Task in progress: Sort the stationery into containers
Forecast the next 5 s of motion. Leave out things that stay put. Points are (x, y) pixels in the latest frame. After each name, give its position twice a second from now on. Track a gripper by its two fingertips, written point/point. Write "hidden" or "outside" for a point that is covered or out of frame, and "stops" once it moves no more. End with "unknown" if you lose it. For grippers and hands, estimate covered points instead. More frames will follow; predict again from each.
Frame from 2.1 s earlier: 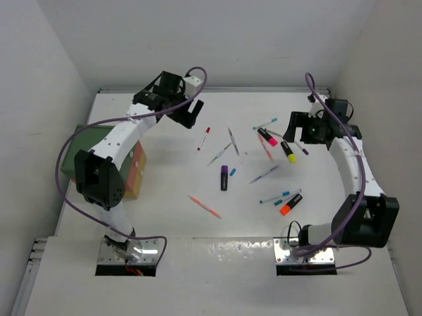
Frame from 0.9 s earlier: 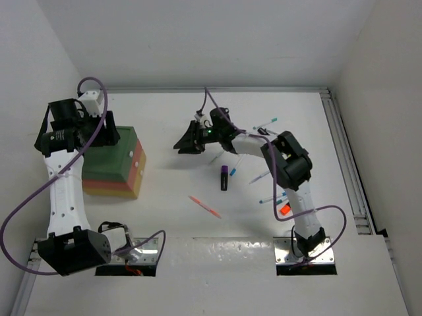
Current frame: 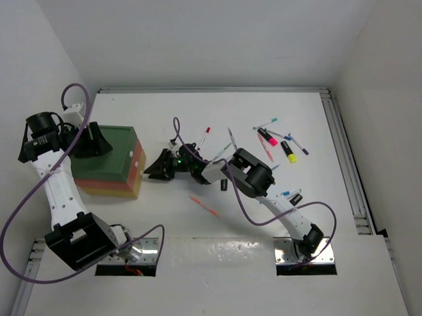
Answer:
robot's right gripper: (145, 172)/(149, 176) (138, 173)/(142, 176) (139, 173)/(140, 174) (152, 172)/(152, 172) (159, 174)/(162, 176) (147, 171)/(150, 174) (144, 171)/(148, 174) (143, 171)/(146, 174) (142, 173)/(144, 174) (142, 173)/(143, 174) (148, 174)/(149, 175)

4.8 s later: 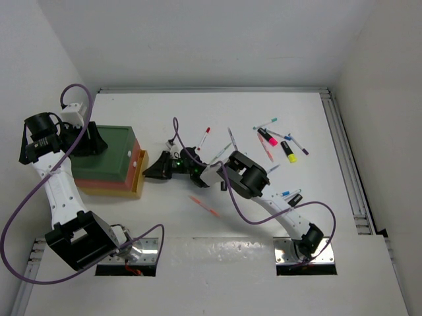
yellow drawer: (127, 173) (136, 174) (145, 175) (149, 175) stops
orange pen: (205, 207) (205, 207) (205, 207) (205, 207) (205, 207) (205, 207) (205, 207) (206, 206) (199, 197) (166, 160) (154, 169)
robot's left gripper: (93, 146)/(106, 146) (93, 146)/(106, 146) (93, 146)/(106, 145) (90, 144)/(109, 144) (82, 129)/(102, 128) (78, 108)/(103, 109) (77, 123)/(104, 123) (80, 134)/(107, 133) (82, 136)/(108, 134) (81, 135)/(106, 132) (81, 139)/(107, 135)
robot's right gripper: (144, 174)/(145, 175) (155, 175)/(156, 176) (166, 176)/(167, 177) (169, 171)/(173, 177) (182, 164)/(186, 167) (212, 180)/(217, 175) (211, 208)/(218, 199) (205, 209)/(211, 202) (206, 203)/(207, 202) (165, 159)/(165, 159) (154, 170)/(154, 170)

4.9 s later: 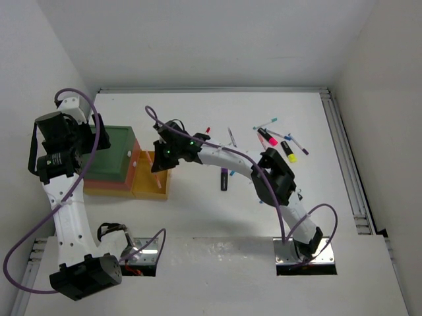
orange pen: (154, 169) (157, 169) (161, 169) stops
pale green pen: (220, 154) (220, 154) (220, 154) (220, 154) (221, 155) (219, 156) (206, 155) (168, 158) (157, 164) (161, 173) (162, 175)
robot's left gripper: (81, 139)/(107, 135) (83, 141)/(108, 136) (83, 137)/(108, 134) (83, 136)/(108, 134) (84, 138)/(109, 136) (85, 141)/(110, 139) (84, 140)/(109, 138) (84, 139)/(109, 137) (83, 139)/(109, 137) (83, 139)/(109, 137) (78, 127)/(105, 127)
robot's right gripper: (154, 169)/(155, 169) (147, 167)/(156, 165) (210, 139)/(216, 139) (224, 151)/(231, 152) (223, 150)/(231, 151) (222, 150)/(224, 150) (207, 154)/(207, 154) (163, 147)/(163, 147) (153, 156)/(154, 156) (155, 155)/(162, 154) (234, 131)/(239, 130)

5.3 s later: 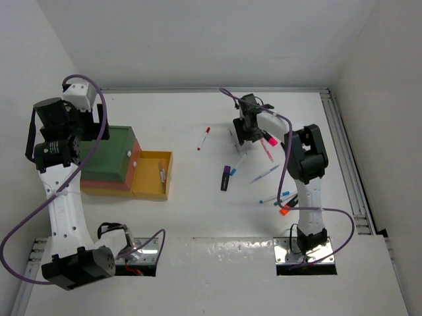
grey pen: (233, 142) (236, 140) (236, 139) (217, 142) (164, 153) (155, 170) (154, 178) stops
robot's left gripper: (80, 123)/(107, 124) (83, 126)/(110, 127) (84, 127)/(111, 128) (86, 128)/(112, 128) (92, 129)/(117, 128) (93, 128)/(117, 127) (92, 126)/(117, 126) (97, 125)/(121, 126) stops
robot's right gripper: (242, 144)/(252, 141) (236, 138)/(245, 136) (235, 139)/(237, 138) (221, 142)/(221, 141) (163, 155)/(163, 155) (150, 167)/(157, 165) (201, 140)/(208, 138) (272, 147)/(277, 145) (272, 148)/(279, 145) (267, 150)/(273, 148) (264, 150)/(268, 148)

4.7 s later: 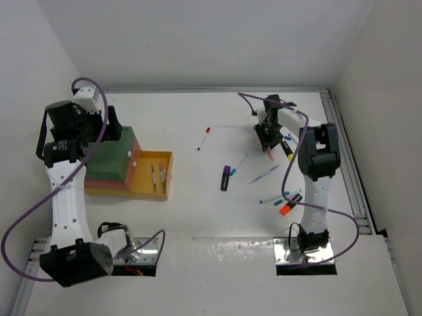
grey pen: (154, 178) (154, 178) (154, 178) (154, 178) (150, 178) (144, 179) stops
pink pen: (265, 147) (264, 147) (205, 147) (159, 156) (153, 170) (161, 175) stops
blue-violet pen: (264, 174) (264, 174) (264, 174) (264, 174) hidden (264, 174) (264, 174) (265, 173) (255, 169) (209, 154) (165, 148)
robot's right gripper: (265, 151)/(270, 148) (265, 149)/(265, 149) (222, 137)/(222, 137) (153, 160)/(154, 160) (150, 170)/(155, 169) (183, 155)/(190, 151) (269, 179)/(271, 173) (270, 174)/(270, 165) (269, 171)/(268, 171) (241, 150)/(241, 149) (165, 156)/(166, 156)

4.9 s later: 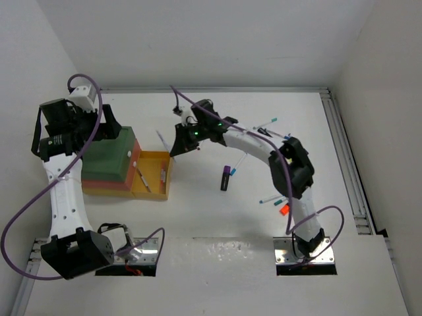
yellow drawer: (150, 175) (150, 175) (150, 175) (151, 175) (151, 175) (148, 175) (137, 174) (126, 173) (122, 173) stops
orange pen: (164, 169) (164, 169) (164, 169) (165, 170) (165, 170) (162, 171) (152, 171) hidden hidden hidden hidden
pale green pen: (164, 176) (164, 176) (164, 176) (164, 176) (164, 176) (161, 176) (150, 176) hidden hidden hidden hidden
pink pen: (163, 176) (163, 176) (163, 176) (164, 176) (164, 176) (161, 176) (150, 176) hidden hidden hidden hidden
blue-violet pen: (166, 147) (159, 158) (152, 168) (152, 175) (152, 175) (151, 175) (144, 175) hidden hidden hidden hidden
robot's left gripper: (97, 126)/(120, 126) (92, 127)/(116, 126) (89, 126)/(113, 124) (87, 128)/(108, 128) (90, 142)/(113, 144) (95, 150)/(118, 153) (95, 147)/(118, 150) (96, 144)/(119, 146) (97, 143)/(120, 145) stops
robot's right gripper: (172, 154)/(172, 154) (147, 165)/(147, 165) (152, 173)/(158, 173) (168, 152)/(169, 151) (186, 166)/(186, 166) (174, 173)/(174, 173) (157, 170)/(157, 170) (142, 175)/(142, 175) (139, 176)/(141, 177) (153, 169)/(155, 171) (140, 156)/(144, 160)

